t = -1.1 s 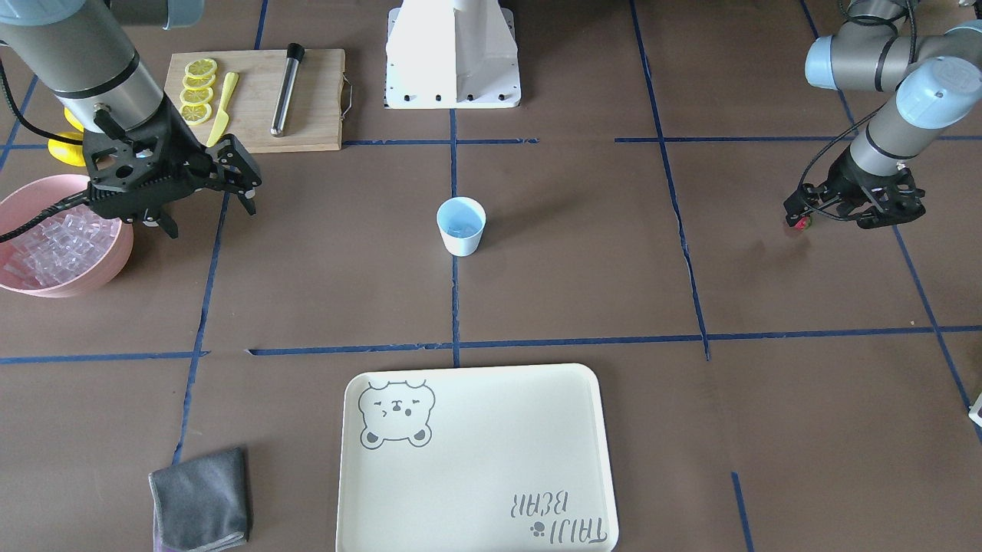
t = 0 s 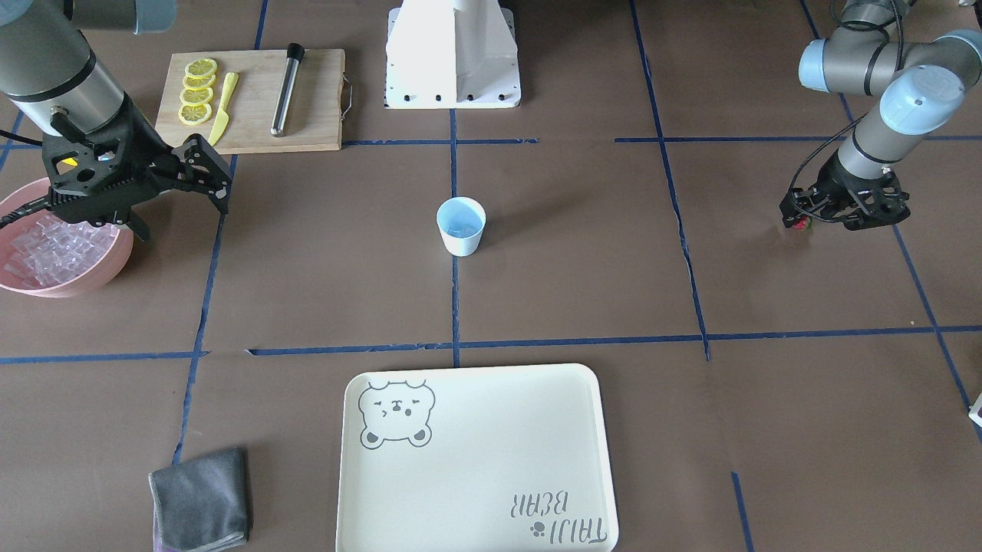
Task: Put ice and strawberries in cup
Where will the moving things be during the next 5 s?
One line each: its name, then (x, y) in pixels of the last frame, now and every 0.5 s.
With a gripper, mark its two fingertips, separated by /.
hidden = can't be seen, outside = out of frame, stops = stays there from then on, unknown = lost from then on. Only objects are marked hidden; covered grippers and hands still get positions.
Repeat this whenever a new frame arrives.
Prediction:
small red strawberry: (799, 224) (800, 216) (800, 207) (738, 191) (627, 197) (504, 218) (481, 217) (460, 217) (460, 230) stops
robot's left gripper: (824, 218)/(785, 224) (810, 221)/(794, 224) (806, 205)/(790, 207) (771, 182)/(754, 186) (627, 186)/(609, 191) (515, 208)/(497, 213) (483, 223)/(466, 228) (466, 211)/(450, 216) (472, 203)/(442, 212) (491, 187)/(441, 199) (590, 176)/(536, 183)
robot's right gripper: (223, 212)/(151, 235) (219, 210)/(147, 233) (179, 209)/(104, 232) (66, 216)/outside outside outside outside outside outside outside outside

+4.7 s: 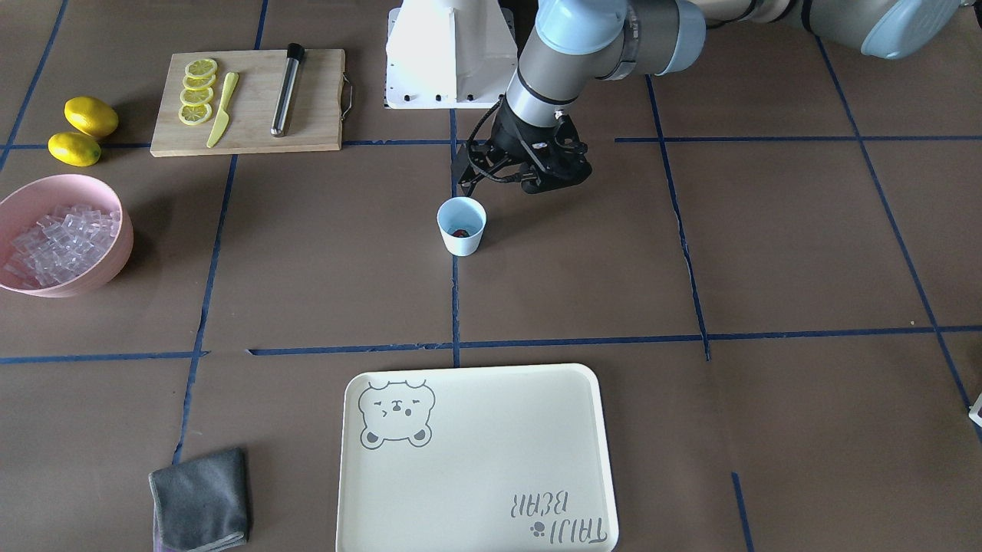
robot's left gripper: (520, 180)/(468, 189) (666, 178)/(607, 184) (849, 173)/(784, 177) outside/(929, 172) outside outside outside outside stops

